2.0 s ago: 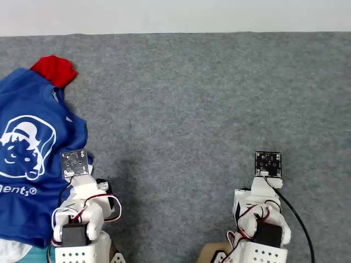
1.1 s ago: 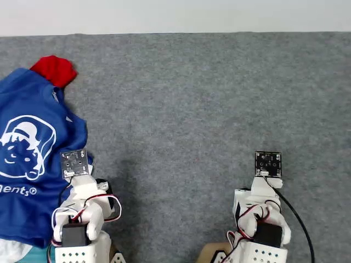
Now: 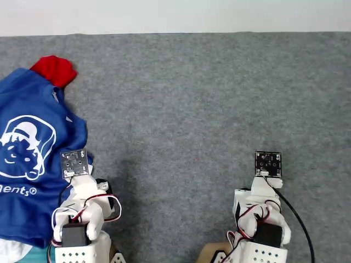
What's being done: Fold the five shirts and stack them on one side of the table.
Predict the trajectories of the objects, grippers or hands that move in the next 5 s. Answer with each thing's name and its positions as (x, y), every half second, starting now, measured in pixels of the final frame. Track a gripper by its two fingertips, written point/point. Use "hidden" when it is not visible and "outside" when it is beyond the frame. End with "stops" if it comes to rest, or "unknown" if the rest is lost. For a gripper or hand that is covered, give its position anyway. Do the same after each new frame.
left gripper: (82, 173)/(87, 172) (82, 173)/(87, 172) (82, 173)/(87, 172) (83, 163)/(91, 161) (84, 153)/(94, 149) (82, 133)/(96, 140) (71, 114)/(88, 130) (60, 105)/(77, 123) (63, 117)/(80, 135) (66, 129)/(83, 148) (75, 121)/(87, 134)

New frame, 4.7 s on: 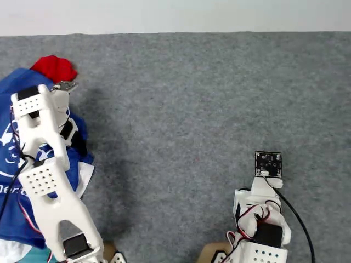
blue printed T-shirt: (32, 157) (35, 146) (67, 133) (143, 118) (148, 137) (145, 140) (144, 140) (142, 141) (141, 141) (139, 141) (137, 141)
left gripper: (67, 134)/(84, 153) (81, 112)/(90, 121) (112, 88)/(116, 91) (169, 61)/(174, 65) (151, 102)/(155, 105) (129, 123)/(133, 125) (115, 131)/(119, 133) (108, 133)/(112, 135) (102, 133)/(106, 136) (95, 133)/(101, 137) (90, 134)/(99, 141)
right gripper: (258, 176)/(263, 177) (258, 176)/(263, 177) (258, 176)/(263, 177) (258, 176)/(263, 177) (258, 176)/(263, 177) (258, 176)/(263, 177) (255, 178)/(262, 178) (243, 180)/(255, 175) (226, 176)/(239, 166) (207, 172)/(220, 158) (180, 170)/(188, 153)

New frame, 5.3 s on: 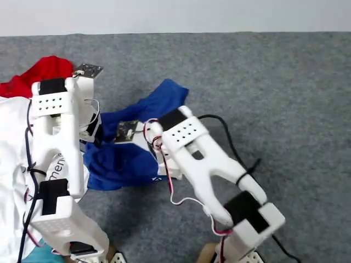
blue printed T-shirt: (137, 141) (136, 141) (136, 141) (141, 144) (145, 147) (149, 150) (149, 150) (149, 148) (153, 144) (155, 147) (156, 148)
left gripper: (87, 134)/(98, 144) (69, 136)/(83, 150) (69, 136)/(83, 150) (79, 125)/(93, 138) (89, 114)/(103, 126) (124, 126)/(137, 139) (139, 140)/(150, 151) (132, 122)/(137, 125) (121, 102)/(128, 108) (112, 110)/(128, 125) (99, 150)/(112, 172)
right gripper: (163, 169)/(169, 150) (163, 168)/(167, 153) (167, 158)/(169, 155) (183, 167)/(186, 163) (199, 176)/(202, 172) (207, 188)/(210, 184) (208, 191)/(211, 187) (213, 186)/(216, 181) (234, 163)/(238, 159) stops

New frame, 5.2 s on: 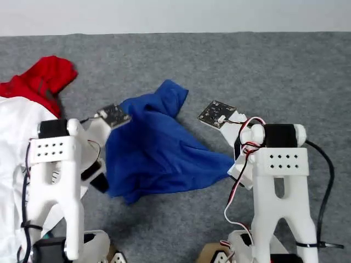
blue printed T-shirt: (156, 148) (156, 148) (156, 148) (156, 148) (159, 147) (163, 135) (162, 126) (160, 119) (151, 156) (163, 170) (180, 156)
left gripper: (93, 167)/(106, 191) (102, 179)/(111, 202) (111, 185)/(116, 200) (113, 183)/(116, 187) (104, 143)/(108, 147) (90, 92)/(94, 97) (50, 66)/(53, 72) (4, 47)/(7, 55) (0, 134)/(0, 142) (20, 103)/(23, 110) (93, 80)/(97, 85)
right gripper: (235, 167)/(239, 163) (234, 168)/(238, 164) (234, 173)/(237, 169) (234, 173)/(237, 169) (238, 158)/(241, 154) (248, 121)/(252, 116) (268, 99)/(273, 94) (291, 83)/(296, 77) (326, 130)/(333, 117) (270, 124)/(275, 119) (273, 111)/(278, 107)

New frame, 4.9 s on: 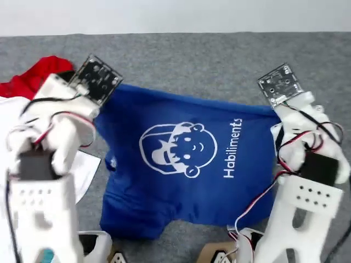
blue printed T-shirt: (180, 158) (180, 150) (182, 126) (173, 133) (173, 138) (173, 138) (173, 138) (174, 139) (176, 143) (177, 146) (177, 146)
left gripper: (89, 83)/(94, 89) (108, 66)/(112, 71) (116, 43)/(120, 48) (116, 48)/(120, 53) (122, 70)/(126, 73) (127, 84)/(131, 88) (128, 87)/(132, 91) (133, 88)/(136, 92) (137, 88)/(141, 92) (139, 87)/(143, 91) (140, 89)/(144, 93)
right gripper: (275, 115)/(280, 111) (265, 98)/(269, 94) (269, 71)/(274, 68) (271, 75)/(280, 68) (247, 90)/(265, 77) (231, 90)/(248, 76) (223, 95)/(243, 80) (223, 95)/(235, 85) (228, 105)/(233, 101) (234, 114)/(240, 109) (236, 109)/(247, 100)

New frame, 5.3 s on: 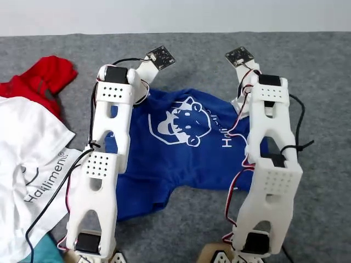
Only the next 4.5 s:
blue printed T-shirt: (178, 146) (178, 146) (179, 145) (179, 145) (180, 144) (181, 137) (178, 127) (177, 131) (177, 152) (176, 162)
left gripper: (141, 91)/(145, 95) (143, 91)/(147, 95) (145, 91)/(149, 94) (147, 91)/(151, 95) (148, 90)/(152, 94) (143, 76)/(147, 80) (124, 46)/(129, 50) (119, 54)/(123, 58) (128, 103)/(132, 107) (129, 157)/(132, 161)
right gripper: (237, 106)/(252, 94) (239, 106)/(253, 94) (241, 105)/(255, 93) (241, 108)/(252, 99) (242, 101)/(248, 96) (246, 81)/(250, 78) (256, 64)/(261, 60) (260, 73)/(265, 70) (256, 114)/(260, 111) (254, 154)/(258, 151)

